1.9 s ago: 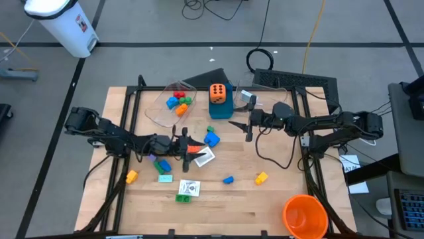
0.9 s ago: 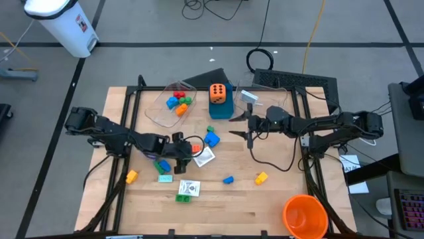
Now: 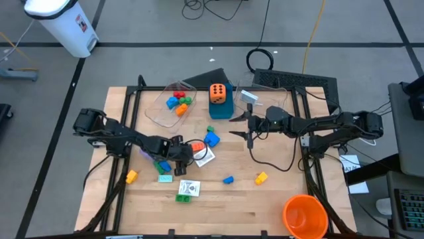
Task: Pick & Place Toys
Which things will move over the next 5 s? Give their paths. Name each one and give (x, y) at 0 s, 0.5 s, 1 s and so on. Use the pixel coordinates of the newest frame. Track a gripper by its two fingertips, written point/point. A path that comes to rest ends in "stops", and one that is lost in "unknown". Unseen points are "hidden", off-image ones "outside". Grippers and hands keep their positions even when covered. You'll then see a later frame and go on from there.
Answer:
green toy brick: hidden hidden (190, 139) (194, 136) (200, 131) (207, 126) (210, 124) (212, 123) (212, 122) (212, 121) (211, 126)
robot's left gripper: (186, 153)/(186, 162) (189, 155)/(189, 160) (192, 140)/(192, 147) (206, 131)/(206, 138) (210, 124)/(211, 130) (212, 122)/(213, 128) (212, 118)/(213, 124) (213, 119)/(214, 126) (214, 119)/(215, 127) (216, 121)/(216, 135) (208, 120)/(210, 132)
robot's right gripper: (229, 131)/(229, 121) (229, 131)/(229, 121) (229, 134)/(228, 124) (226, 131)/(225, 123) (222, 124)/(220, 119) (214, 125)/(212, 121) (213, 126)/(210, 121) (211, 124)/(210, 120) (211, 121)/(211, 119) (213, 121)/(212, 118) (210, 128)/(209, 124)

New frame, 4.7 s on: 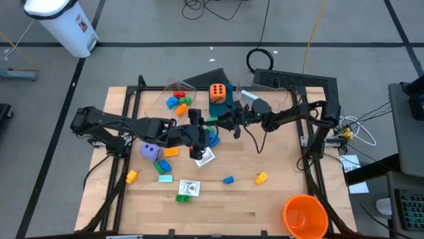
green toy brick: (213, 121) (209, 129) (209, 137) (209, 139) (210, 140) (210, 141) (204, 136) (195, 127) (181, 113) (168, 105) (166, 104)
robot's left gripper: (213, 123)/(213, 136) (206, 115)/(209, 126) (208, 120)/(209, 130) (210, 131)/(210, 139) (208, 136)/(207, 143) (208, 138)/(207, 143) (204, 140)/(203, 144) (193, 132)/(192, 136) (177, 108)/(177, 114) (165, 107)/(167, 112) (164, 103)/(167, 107)
robot's right gripper: (212, 123)/(212, 120) (210, 131)/(210, 127) (211, 138)/(211, 134) (210, 141)/(210, 137) (210, 141)/(210, 138) (210, 141)/(210, 137) (210, 143)/(211, 135) (218, 141)/(219, 132) (222, 132)/(224, 123) (222, 132)/(224, 122) (222, 129)/(224, 119)

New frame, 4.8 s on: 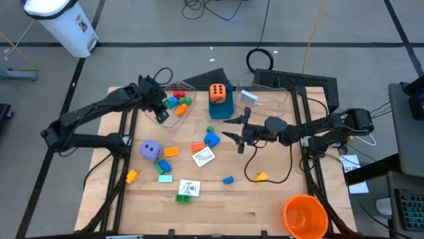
green toy brick: (166, 104) (167, 104) (166, 107) (166, 110) stops
robot's left gripper: (164, 103)/(167, 108) (163, 102)/(167, 106) (163, 105)/(168, 109) (162, 107)/(166, 111) (162, 107)/(166, 111) (162, 108)/(166, 111) (164, 103)/(168, 107) (165, 101)/(169, 105) (164, 94)/(166, 99) (172, 110)/(172, 114) (184, 127)/(184, 133)

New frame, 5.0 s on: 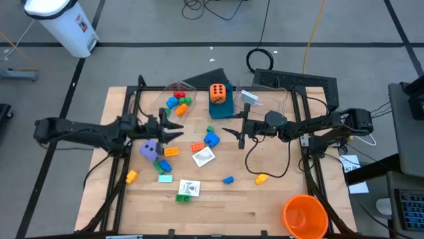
robot's left gripper: (184, 127)/(184, 133) (191, 134)/(193, 140) (201, 143)/(203, 149) (203, 145)/(204, 151) (203, 141)/(204, 147) (203, 141)/(204, 147) (200, 141)/(202, 150) (186, 138)/(189, 151) (161, 139)/(166, 150) (151, 130)/(157, 141) (146, 135)/(152, 145)

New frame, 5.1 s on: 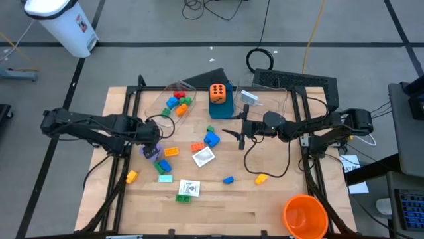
purple foam die: (151, 150) (151, 150) (151, 150) (151, 150) (151, 150) (151, 150) (151, 150) (151, 150) (151, 150) (152, 150) (158, 143)
robot's left gripper: (147, 135)/(152, 145) (147, 139)/(153, 148) (142, 140)/(153, 150) (141, 139)/(152, 151) (141, 139)/(152, 151) (144, 144)/(155, 155) (144, 144)/(156, 154) (144, 145)/(156, 154) (144, 145)/(156, 154) (145, 142)/(156, 153) (145, 140)/(157, 150)

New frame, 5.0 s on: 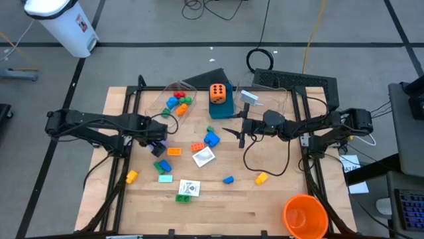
purple foam die: (158, 143) (158, 141) (158, 142) (159, 143) (160, 146) (161, 146) (165, 148) (168, 149) (177, 143) (195, 127) (212, 112)
robot's left gripper: (145, 140)/(157, 150) (146, 135)/(157, 146) (151, 135)/(161, 147) (152, 137)/(161, 149) (155, 141)/(163, 153) (157, 143)/(162, 151) (161, 142)/(165, 149) (163, 143)/(165, 148) (169, 144)/(171, 148) (188, 123)/(190, 128) (210, 104)/(210, 110)
robot's right gripper: (222, 127)/(224, 117) (222, 127)/(224, 117) (222, 127)/(224, 117) (222, 127)/(224, 117) (222, 127)/(224, 117) (222, 127)/(224, 117) (222, 127)/(224, 117) (222, 127)/(224, 117) (222, 127)/(224, 116) (227, 122)/(229, 112) (237, 132)/(238, 123)

